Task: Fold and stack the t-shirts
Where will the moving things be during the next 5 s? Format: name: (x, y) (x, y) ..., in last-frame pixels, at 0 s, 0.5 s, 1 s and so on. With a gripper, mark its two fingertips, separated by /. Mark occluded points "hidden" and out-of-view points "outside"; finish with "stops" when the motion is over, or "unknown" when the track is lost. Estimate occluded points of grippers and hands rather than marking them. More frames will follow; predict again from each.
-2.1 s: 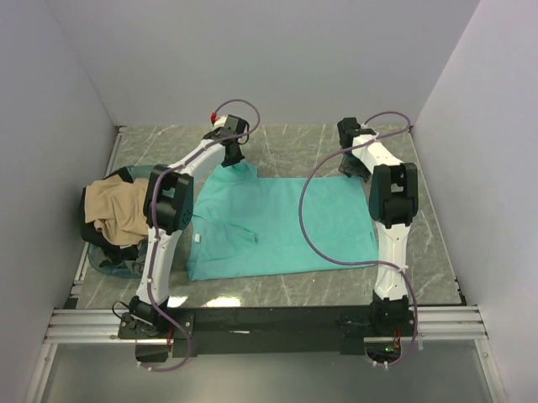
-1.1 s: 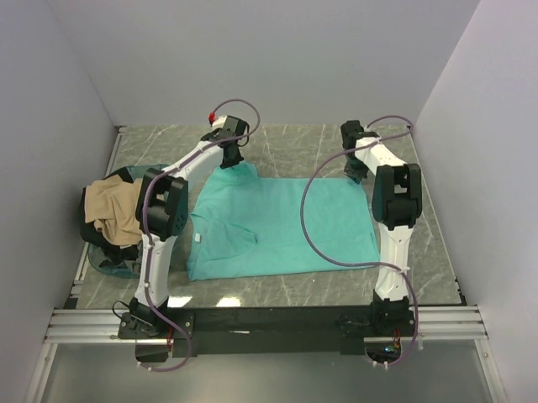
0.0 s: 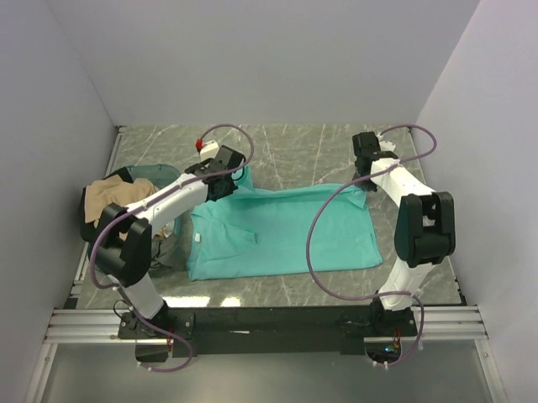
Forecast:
teal t-shirt: (282, 228) (283, 233) (284, 237) stops
robot's left gripper: (224, 190)/(224, 190) (223, 204)/(223, 204) (220, 216)/(220, 216) (214, 249)/(223, 245) (204, 252)/(233, 240) (217, 228)/(245, 221) (206, 241)/(234, 234) (185, 258)/(212, 247) (188, 261)/(216, 247) (213, 226)/(240, 216) (217, 238)/(243, 228)
robot's right gripper: (365, 189)/(365, 189) (365, 191)/(365, 191) (367, 193)/(367, 193) (367, 217)/(370, 219) (355, 205)/(377, 218) (305, 197)/(327, 203) (305, 200)/(327, 205) (307, 200)/(329, 205) (308, 202)/(330, 207) (313, 207)/(336, 212) (324, 217)/(346, 224)

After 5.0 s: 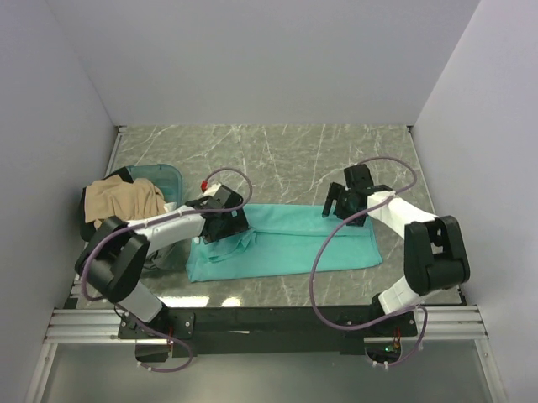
teal t-shirt: (284, 239) (291, 231) (290, 229) (289, 225) (289, 224) (289, 224) (289, 224) (288, 224) (285, 226) stops
robot's left gripper: (217, 238)/(243, 229) (245, 186)/(267, 176) (282, 155)/(300, 145) (291, 149)/(305, 139) (284, 135)/(305, 127) (255, 240)/(282, 237) (255, 294)/(274, 293) (265, 297)/(265, 297) (254, 297)/(254, 297) stops
robot's right gripper: (324, 215)/(346, 223) (311, 248)/(334, 252) (275, 307)/(295, 298) (269, 285)/(291, 276) (295, 254)/(320, 253) (310, 277)/(335, 277) (308, 279)/(333, 279) (309, 283)/(333, 283) (304, 300)/(326, 296) (311, 298)/(322, 297) (324, 300)/(324, 300)

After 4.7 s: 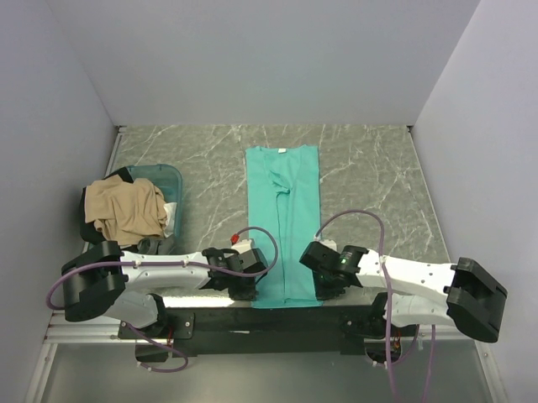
teal t-shirt: (285, 227) (286, 227) (284, 219) (285, 200) (285, 195) stops
robot's left gripper: (254, 298)/(254, 298) (253, 300)/(253, 300) (254, 279)/(254, 279) (261, 224)/(261, 224) (259, 198)/(259, 198) (257, 192)/(257, 192) (247, 195)/(269, 186) (239, 195)/(264, 186) (237, 236)/(261, 229) (247, 239)/(258, 236) (256, 236)/(256, 236)
robot's right gripper: (319, 299)/(320, 298) (320, 301)/(320, 301) (317, 278)/(317, 278) (310, 232)/(310, 232) (312, 203)/(312, 203) (311, 194)/(311, 194) (304, 190)/(317, 193) (302, 194)/(323, 199) (309, 230)/(328, 235) (314, 232)/(322, 235) (319, 236)/(319, 236)

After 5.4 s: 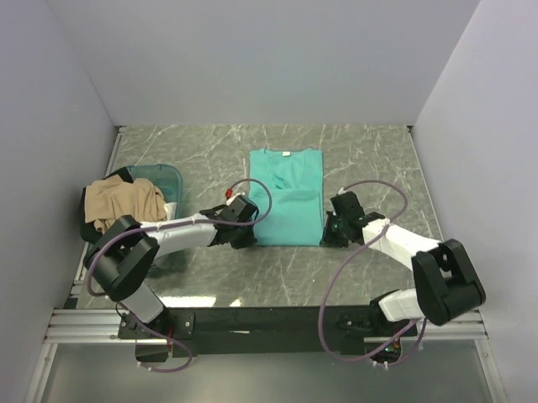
teal t-shirt: (287, 198) (290, 214) (292, 217) (296, 224) (300, 236) (300, 237) (299, 237) (298, 234) (296, 227) (294, 220) (295, 216)
robot's left gripper: (254, 244)/(254, 244) (254, 258)/(254, 258) (249, 238)/(249, 238) (251, 222)/(252, 222) (263, 278)/(278, 280) (261, 299)/(273, 301) (273, 295)/(273, 295) (269, 287)/(269, 287) (258, 259)/(258, 259) (257, 216)/(257, 216) (261, 197)/(261, 197)
robot's right gripper: (321, 243)/(321, 243) (324, 264)/(324, 264) (333, 243)/(333, 243) (331, 229)/(331, 229) (335, 277)/(335, 277) (333, 283)/(333, 283) (332, 284)/(332, 284) (332, 285)/(332, 285) (333, 258)/(333, 258) (335, 221)/(335, 221) (335, 205)/(335, 205)

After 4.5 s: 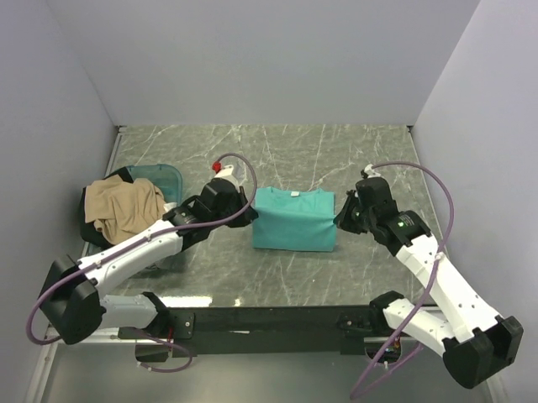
teal t-shirt: (294, 220) (295, 216) (295, 204) (293, 194) (291, 191) stops
robot's left gripper: (257, 215)/(257, 215) (261, 195)/(261, 195) (265, 179)/(265, 179) (264, 170)/(264, 170) (255, 170)/(269, 165) (256, 175)/(279, 170) (263, 198)/(286, 194) (259, 198)/(283, 194) (251, 180)/(276, 176) (256, 188)/(269, 187) (263, 187)/(270, 187)
robot's right gripper: (335, 220)/(335, 220) (336, 203)/(336, 203) (336, 185)/(336, 185) (330, 174)/(330, 174) (324, 164)/(337, 171) (313, 166)/(331, 175) (304, 172)/(321, 180) (306, 168)/(324, 176) (324, 182)/(344, 190) (332, 190)/(353, 198) (335, 190)/(356, 199)

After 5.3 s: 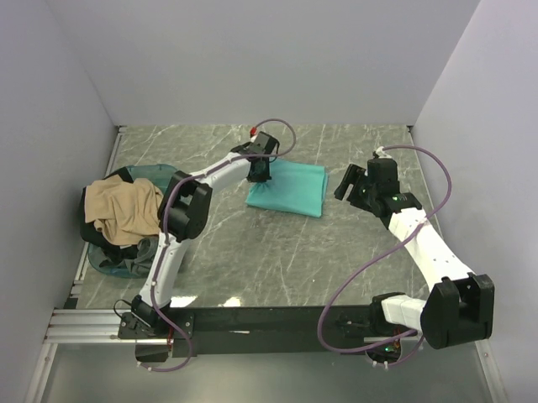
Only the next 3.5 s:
teal t-shirt: (288, 187) (227, 162) (197, 155) (167, 151) (149, 150) stops
robot's left gripper: (260, 181)/(260, 181) (201, 156)/(201, 156) (169, 151)/(169, 151) (137, 149)/(137, 149) (118, 150)/(122, 150) (99, 133)/(127, 129) (147, 87)/(180, 80) (217, 204)/(245, 200)
robot's right gripper: (336, 192)/(357, 200) (337, 195)/(358, 203) (336, 198)/(357, 207) (338, 196)/(360, 205) (339, 196)/(360, 205) (341, 193)/(362, 202) (347, 188)/(369, 198) (346, 202)/(369, 210)

